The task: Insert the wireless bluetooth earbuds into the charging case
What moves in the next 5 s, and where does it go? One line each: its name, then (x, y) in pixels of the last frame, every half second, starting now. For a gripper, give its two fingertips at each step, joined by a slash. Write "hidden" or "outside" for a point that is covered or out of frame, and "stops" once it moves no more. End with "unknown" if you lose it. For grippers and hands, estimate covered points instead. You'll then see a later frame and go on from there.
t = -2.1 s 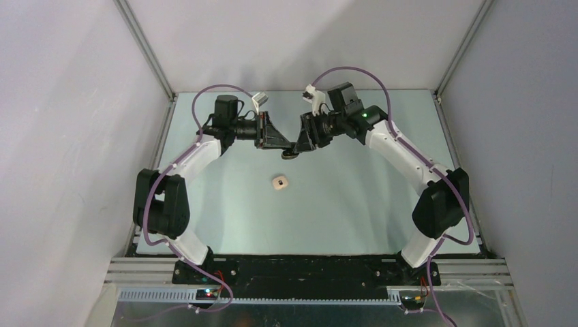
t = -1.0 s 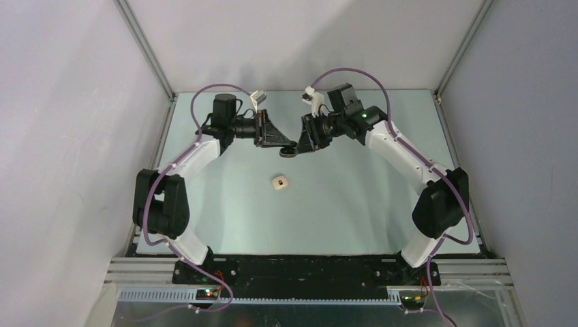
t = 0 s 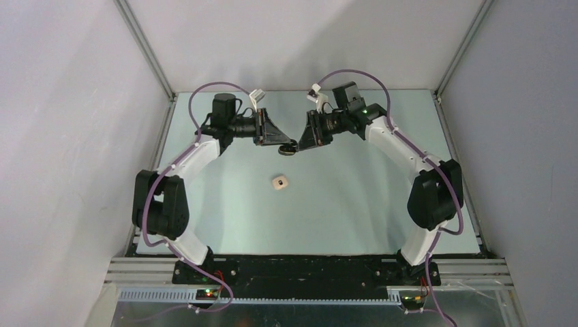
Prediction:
black charging case: (287, 148) (288, 147) (288, 146) (289, 144) (289, 144) (290, 144) (291, 145) (293, 149) (295, 155) (296, 160) (296, 162)
robot's left gripper: (289, 141)/(290, 140) (290, 141)/(291, 140) (290, 138)/(291, 137) (290, 136)/(291, 135) (290, 136)/(291, 135) (290, 137)/(292, 136) (292, 138)/(293, 137) (295, 143)/(296, 142) (296, 149)/(296, 149) (298, 154)/(298, 154) (298, 155)/(297, 154)
robot's right gripper: (296, 149)/(298, 149) (298, 143)/(302, 143) (294, 147)/(301, 146) (295, 147)/(299, 147) (295, 147)/(298, 147) (295, 147)/(299, 147) (293, 151)/(298, 151) (303, 143)/(309, 143) (316, 153)/(317, 143) (315, 165)/(312, 154) (309, 163)/(305, 153)

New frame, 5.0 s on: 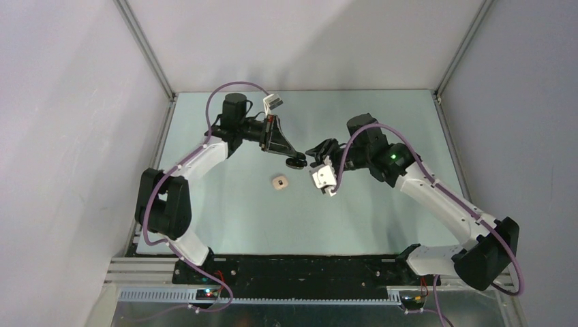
robot's right gripper: (309, 164)/(305, 154) (307, 170)/(303, 162) (309, 172)/(305, 166) (308, 168)/(305, 165) (306, 167)/(303, 163) (302, 168)/(301, 163) (303, 167)/(302, 163) stops

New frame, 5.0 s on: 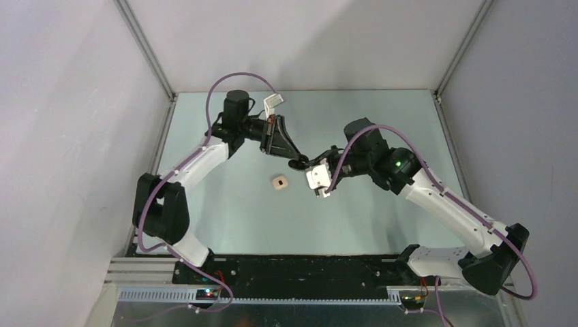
black charging case: (298, 163) (299, 163) (299, 159) hidden (289, 148) (286, 147) (284, 145) (284, 143) (282, 141) (282, 142) (285, 146)
robot's left gripper: (300, 156)/(299, 157) (300, 156)/(299, 157) (301, 149)/(301, 149) (292, 139)/(294, 140) (288, 140)/(290, 140) (287, 139)/(289, 138) (285, 137)/(286, 136) (284, 135)/(286, 135) (281, 130)/(283, 129) (281, 129)/(283, 128) (284, 137)/(285, 137)
robot's right gripper: (307, 169)/(305, 165) (308, 168)/(306, 164) (306, 165)/(304, 161) (305, 152)/(306, 148) (303, 139)/(306, 136) (296, 137)/(299, 134) (292, 141)/(295, 138) (291, 140)/(294, 137) (286, 140)/(289, 137) (280, 132)/(293, 120) (299, 150)/(306, 135)

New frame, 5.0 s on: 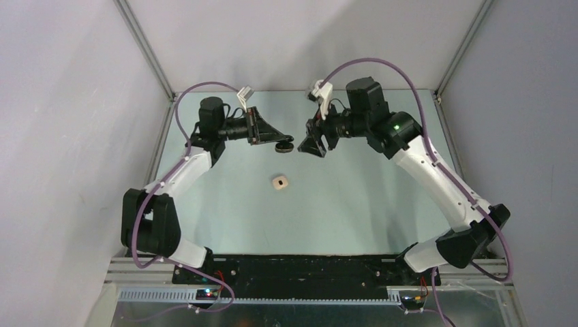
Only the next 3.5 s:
black charging case: (284, 145) (287, 153) (289, 157) (289, 158) (296, 164) (310, 175) (307, 176) (301, 171)
robot's left gripper: (284, 137)/(285, 136) (291, 148)/(291, 149) (292, 150)/(292, 150) (293, 150)/(293, 151) (298, 156)/(299, 156) (313, 168)/(314, 168) (310, 170)/(312, 171) (304, 163)/(308, 165)
robot's right gripper: (299, 148)/(306, 133) (295, 156)/(299, 141) (293, 161)/(295, 146) (291, 160)/(295, 147) (321, 151)/(325, 136) (329, 150)/(337, 140) stops

